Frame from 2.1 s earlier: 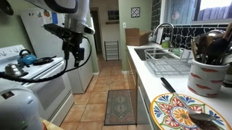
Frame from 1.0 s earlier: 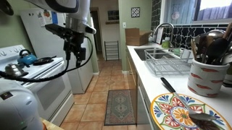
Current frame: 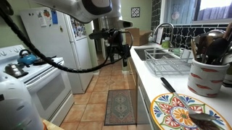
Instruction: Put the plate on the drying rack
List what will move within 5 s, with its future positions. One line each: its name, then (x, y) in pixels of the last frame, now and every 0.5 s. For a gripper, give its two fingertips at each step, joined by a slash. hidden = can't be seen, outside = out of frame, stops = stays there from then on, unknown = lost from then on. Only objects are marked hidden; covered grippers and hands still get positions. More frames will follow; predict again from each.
colorful floral plate: (188, 118) (188, 118) (188, 118) (188, 118) (188, 118) (188, 118) (188, 118) (189, 118) (191, 119) (194, 120) (196, 119)
metal serving spoon with black handle: (187, 104) (187, 104) (187, 104) (187, 104) (187, 104) (187, 104) (187, 104) (187, 104) (188, 105) (191, 106) (193, 105)
gripper: (125, 67)/(113, 65) (139, 71)/(126, 70) (147, 79)/(133, 79) (155, 87)/(142, 89) (157, 92)/(145, 93) (162, 95)/(150, 97) (167, 97)/(154, 99) (169, 97)/(156, 101) (172, 99)/(158, 103) (172, 101)/(161, 104) (168, 105)/(165, 106)

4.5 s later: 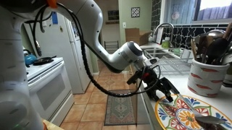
colorful floral plate: (194, 120) (196, 119) (198, 118) (199, 117) (190, 110) (186, 107) (180, 102) (176, 101) (174, 100) (173, 96) (173, 87)
metal serving spoon with black handle: (191, 106) (193, 105) (195, 104) (196, 103) (189, 97) (186, 97) (189, 99) (188, 100) (186, 99) (186, 94) (185, 82)
gripper: (172, 101)/(161, 104) (169, 105)/(165, 105) (170, 104)/(167, 105) (169, 97)/(166, 98) (163, 90)/(161, 91) (160, 88)/(159, 89) (156, 82)/(156, 83) (155, 82)/(154, 83) (152, 79)/(151, 80) (152, 78)/(151, 79) (150, 69)/(149, 71)

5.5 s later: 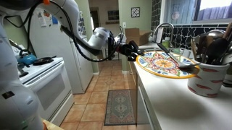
colorful floral plate: (167, 65) (158, 49) (155, 49) (156, 49) (156, 49) (156, 49) (158, 51) (160, 52) (161, 54) (162, 56) (162, 56)
metal serving spoon with black handle: (176, 59) (163, 45) (157, 46) (158, 46) (158, 46) (158, 46) (159, 47) (161, 48) (162, 50) (163, 52) (163, 52)
gripper: (144, 55)/(143, 56) (137, 44)/(137, 46) (138, 45)/(138, 46) (139, 44)/(138, 46) (138, 45)/(138, 46) (138, 46)/(138, 47) (141, 46)/(141, 47) (143, 49)/(143, 50) (144, 52)/(144, 53) (145, 55)/(145, 56) (145, 55)/(145, 56)

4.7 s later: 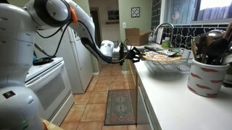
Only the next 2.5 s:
colorful floral plate: (162, 56) (162, 56) (162, 55) (164, 57) (166, 59) (168, 61)
gripper: (145, 55)/(145, 56) (145, 55)/(145, 56) (145, 53)/(145, 56) (145, 49)/(144, 57) (145, 49)/(144, 57) (140, 41)/(139, 52)

